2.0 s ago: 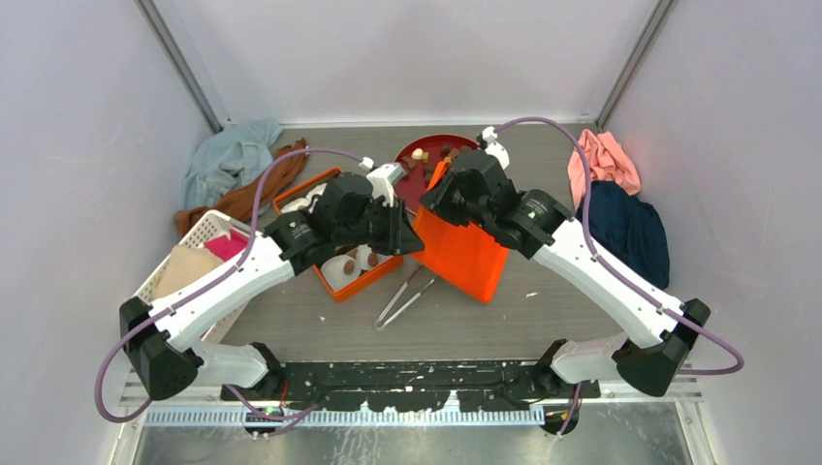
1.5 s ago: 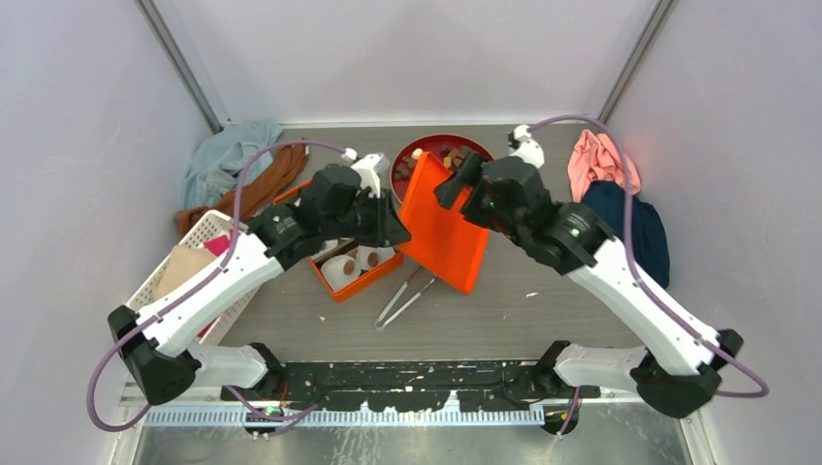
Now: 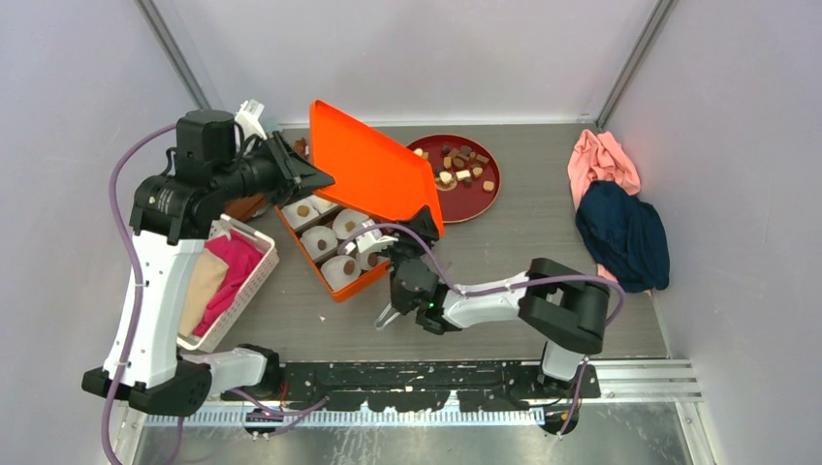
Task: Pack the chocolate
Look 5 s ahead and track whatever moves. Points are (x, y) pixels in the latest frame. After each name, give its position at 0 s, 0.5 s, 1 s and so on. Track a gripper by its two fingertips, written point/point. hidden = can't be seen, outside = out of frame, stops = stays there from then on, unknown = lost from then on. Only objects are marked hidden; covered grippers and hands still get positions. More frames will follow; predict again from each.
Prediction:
orange box lid: (375, 168) (373, 166) (372, 162) (391, 146) (432, 126) (350, 171) (323, 194) (324, 215) (327, 223) (332, 221) (336, 219)
robot's left gripper: (329, 184)/(333, 180) (319, 182)/(329, 172) (303, 169)/(327, 148) (288, 159)/(317, 142) (253, 173)/(290, 158) (242, 197)/(282, 183) (242, 214)/(283, 199) (271, 263)/(309, 245) (280, 274)/(315, 254) (283, 269)/(315, 248) (293, 267)/(321, 246)
robot's right gripper: (408, 216)/(424, 205) (415, 209)/(420, 207) (415, 207)/(420, 204) (422, 206)/(429, 201) (428, 179)/(434, 178) (361, 202)/(365, 203) (339, 212)/(342, 214) (343, 228)/(345, 231) (347, 235)/(350, 237) (353, 233)/(355, 235) (358, 229)/(360, 232)

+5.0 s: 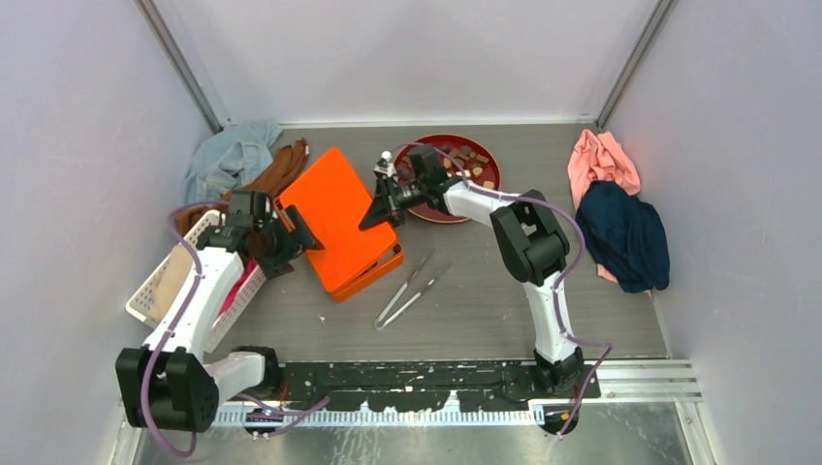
orange box lid: (337, 220) (333, 220) (330, 222) (332, 222) (336, 205) (342, 205) (334, 195) (329, 196) (331, 212) (331, 224) (332, 225)
robot's left gripper: (293, 268)/(321, 247) (294, 265)/(320, 243) (292, 264)/(318, 242) (283, 247)/(307, 222) (281, 242)/(306, 218) (282, 242)/(306, 218) (282, 243)/(307, 219) (281, 244)/(305, 220) (288, 254)/(311, 230) (293, 256)/(316, 232) (297, 259)/(319, 235)
robot's right gripper: (358, 229)/(360, 232) (353, 225)/(354, 229) (355, 226)/(356, 230) (360, 228)/(360, 233) (360, 214)/(360, 218) (368, 234)/(371, 236) (360, 221)/(362, 224) (353, 209)/(353, 213) (355, 224)/(355, 228) (356, 230)/(357, 234) (358, 228)/(359, 235)

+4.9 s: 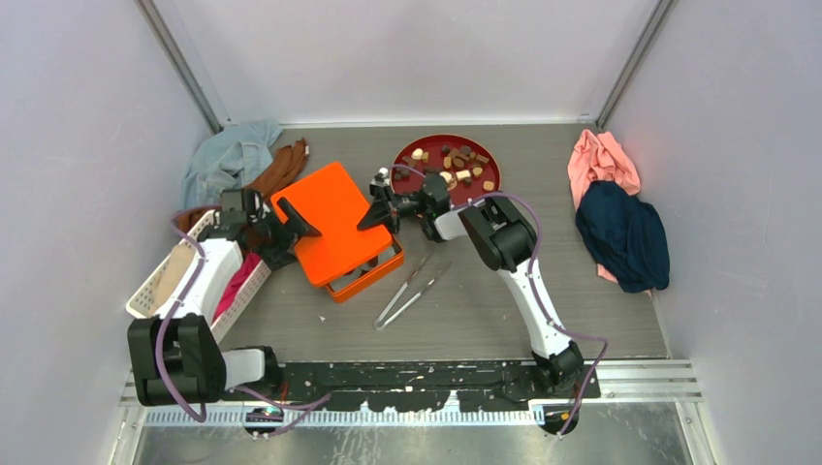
robot's right gripper: (357, 229)/(358, 234) (364, 225)/(366, 238) (367, 223)/(369, 240) (373, 213)/(375, 238) (376, 215)/(382, 239) (386, 241)/(406, 252) (392, 246)/(416, 255) (396, 241)/(423, 247) (389, 233)/(417, 237) (379, 234)/(405, 233) (386, 237)/(404, 237)

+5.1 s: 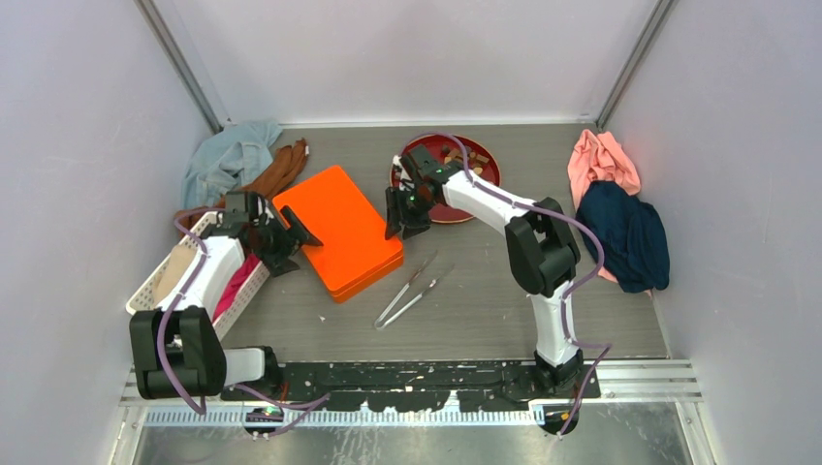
robot's left gripper: (299, 266)/(320, 244) (300, 267)/(321, 245) (300, 267)/(321, 246) (300, 272)/(321, 251) (290, 248)/(313, 227) (285, 192)/(308, 173) (292, 181)/(313, 165) (292, 168)/(313, 153) (309, 181)/(332, 170) (313, 189)/(337, 179) (296, 161)/(323, 150)
robot's right gripper: (386, 238)/(402, 238) (388, 240)/(401, 239) (391, 245)/(404, 245) (391, 253)/(410, 251) (377, 222)/(403, 219) (399, 237)/(426, 235) (392, 254)/(418, 250) (388, 266)/(413, 262) (387, 268)/(412, 264) (385, 270)/(410, 266) (384, 248)/(393, 246)

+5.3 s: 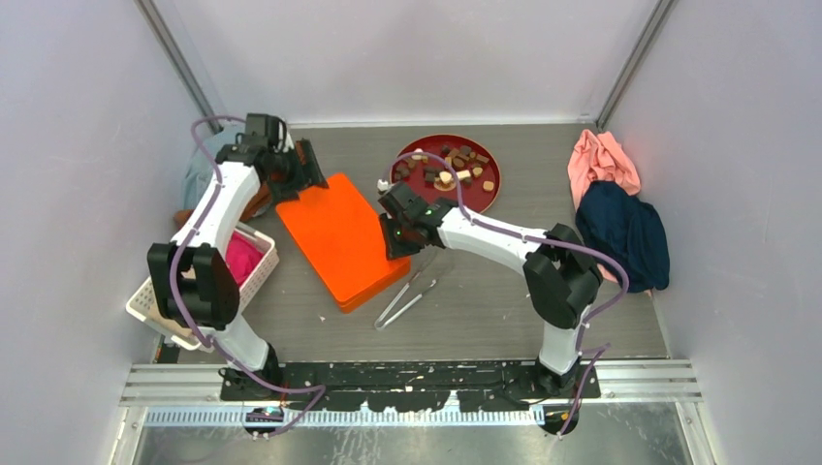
robot's left gripper: (301, 197)/(328, 186) (298, 204)/(325, 192) (282, 201)/(309, 188) (285, 208)/(312, 195) (284, 197)/(311, 185) (293, 209)/(306, 203) (293, 178)/(307, 172) (340, 185)/(353, 180) (340, 183)/(354, 178) (347, 171)/(362, 167) (332, 144)/(352, 139)
robot's right gripper: (388, 257)/(395, 255) (352, 262)/(360, 259) (337, 292)/(343, 289) (334, 297)/(338, 295) (340, 278)/(343, 276) (353, 266)/(357, 264) (375, 240)/(377, 239) (387, 252)/(388, 252) (390, 245)/(392, 244) (395, 252)/(396, 252) (393, 209)/(431, 201)

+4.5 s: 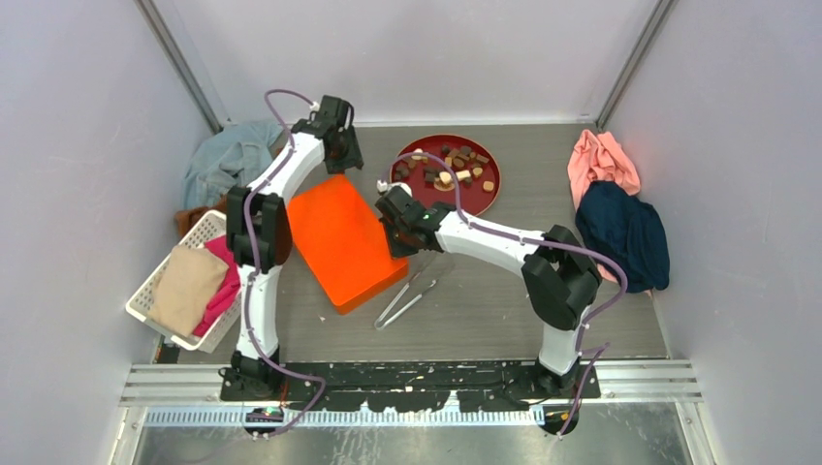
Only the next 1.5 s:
robot's left gripper: (347, 173)/(361, 169) (335, 147)/(354, 142) (275, 204)/(300, 199) (250, 255)/(276, 246)
robot's right gripper: (394, 252)/(395, 252) (391, 213)/(427, 205) (467, 203)/(512, 205) (486, 217)/(528, 226)

